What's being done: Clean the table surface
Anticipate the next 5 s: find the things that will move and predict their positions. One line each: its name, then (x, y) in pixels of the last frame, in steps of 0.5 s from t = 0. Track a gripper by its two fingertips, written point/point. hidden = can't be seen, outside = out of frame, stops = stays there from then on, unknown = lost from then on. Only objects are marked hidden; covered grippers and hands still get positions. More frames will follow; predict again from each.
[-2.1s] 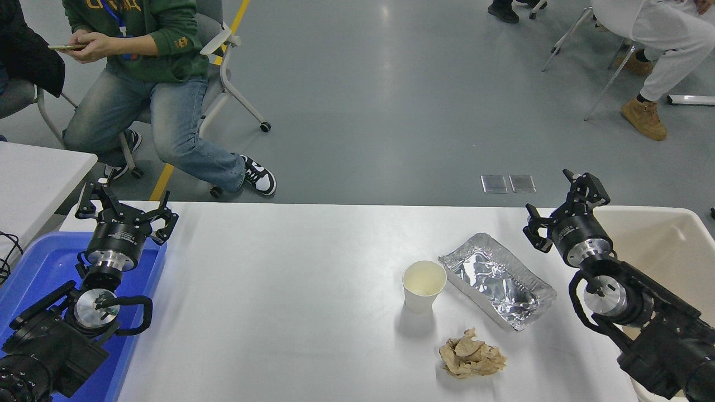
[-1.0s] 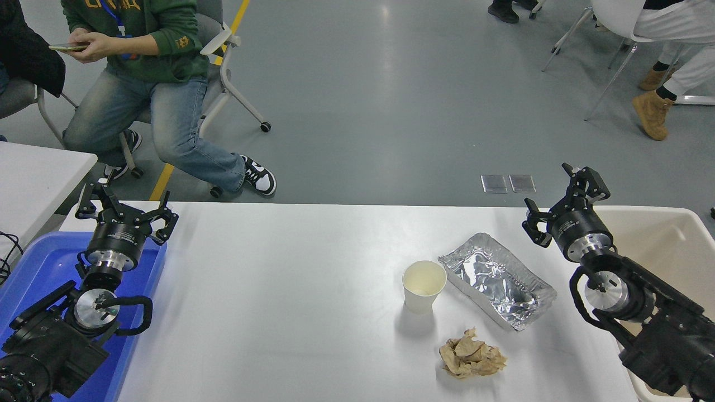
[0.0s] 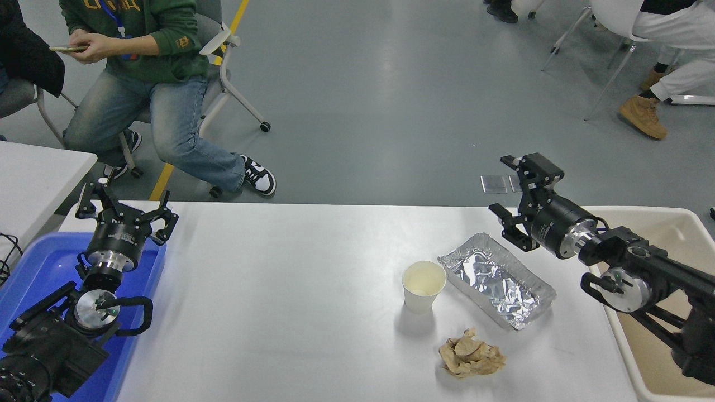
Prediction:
white paper cup: (422, 286) (422, 286) (422, 286) (422, 286) (422, 286) (422, 286) (421, 286) (421, 285) (424, 278) (447, 254) (502, 210)
robot's right gripper: (505, 153)/(492, 196) (442, 192)/(460, 224) (428, 244)/(460, 252) (416, 267)/(452, 265) (421, 265)/(459, 265) (419, 277)/(457, 275) (418, 278)/(432, 276) (428, 278)/(428, 278) (428, 274)/(428, 274) (453, 244)/(453, 244) (510, 199)/(510, 199)

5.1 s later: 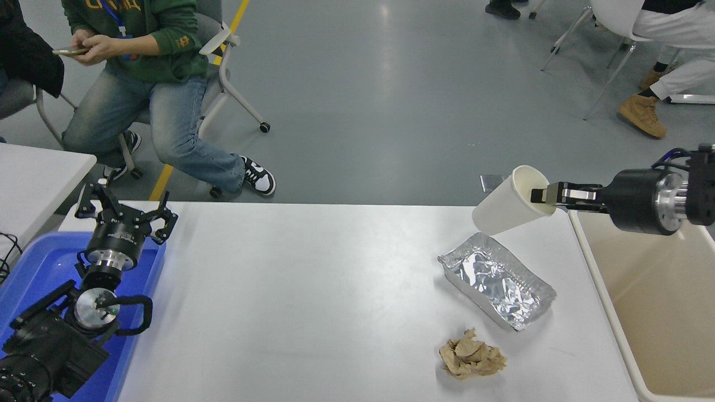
white paper cup: (513, 201) (588, 199) (646, 210) (677, 233) (691, 257) (691, 269) (686, 274) (687, 280) hidden hidden hidden
robot's right gripper: (523, 195)/(523, 195) (599, 189)/(599, 189) (665, 203)/(665, 203) (700, 231)/(700, 231) outside outside (704, 276)/(704, 276) (709, 285)/(709, 285) (695, 271)/outside (705, 270)/outside (706, 268)/outside

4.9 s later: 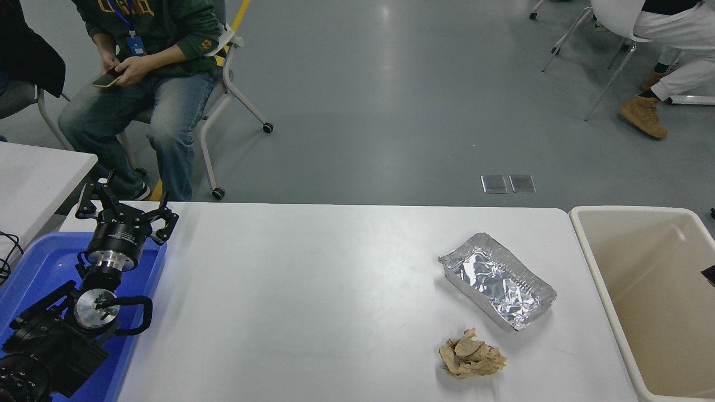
robot's right gripper: (707, 268)/outside (711, 257)/outside outside outside outside/(682, 206) (658, 144)/(611, 177) (595, 168)/(557, 200) (587, 175)/(552, 206) (582, 181)/(550, 213) (563, 179)/(544, 217) (560, 164)/(550, 203)

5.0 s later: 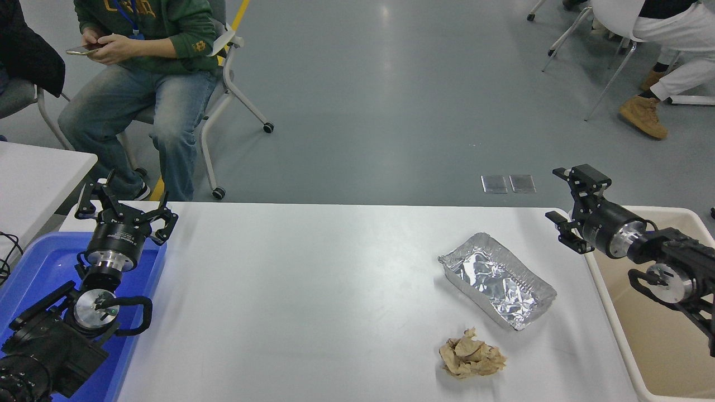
silver foil tray: (497, 281) (497, 281) (497, 281) (497, 281) (497, 281) (497, 281) (498, 277) (498, 269) (495, 260) (502, 249) (515, 212)
robot's right gripper: (560, 164)/(550, 202) (529, 187)/(539, 223) (518, 206)/(545, 228) (499, 230)/(532, 229) (501, 257)/(533, 244) (505, 276)/(537, 263) (506, 281)/(524, 275) (517, 278)/(517, 278) (513, 269)/(513, 269) (517, 266)/(517, 266) (519, 235)/(519, 235)

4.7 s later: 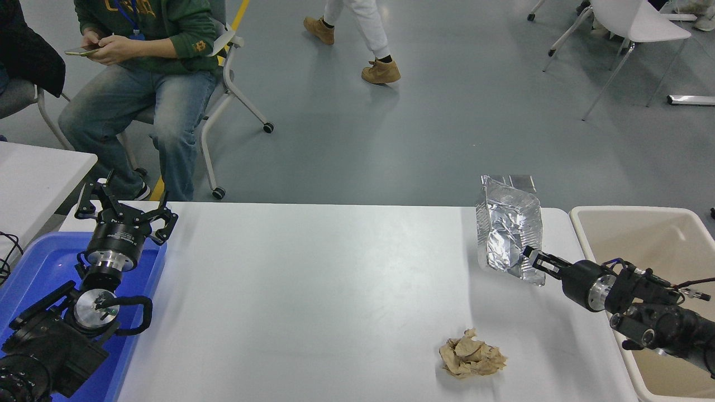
silver foil tray: (509, 230) (519, 199) (566, 169) (650, 171) (701, 191) (690, 237) (670, 268) (669, 276) (670, 277) hidden hidden
robot's right gripper: (520, 252)/(520, 252) (523, 223)/(523, 223) (573, 192)/(573, 192) (657, 184)/(657, 184) outside (708, 257)/(708, 257) (688, 287)/(688, 287) (702, 285)/(702, 285) (706, 284)/(706, 284) (682, 288)/outside (683, 283)/outside

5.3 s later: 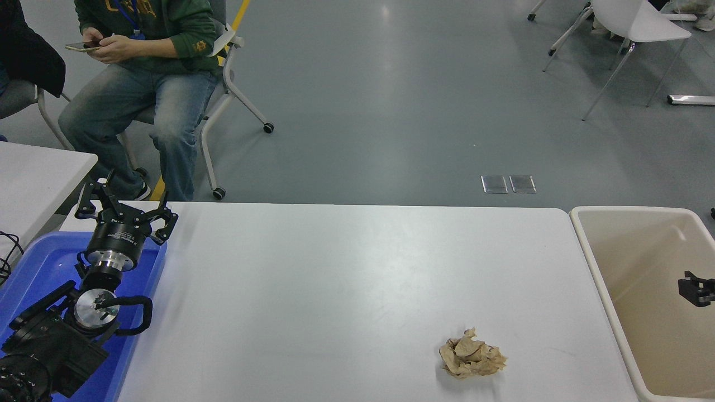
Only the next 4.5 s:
robot's right gripper: (684, 275)/outside (697, 251)/outside outside (701, 169)/(693, 209) (655, 152)/(619, 190) (598, 163)/(559, 195) (601, 163)/(560, 190) (608, 169)/(567, 195) (602, 164)/(561, 192) (573, 162)/(543, 201)

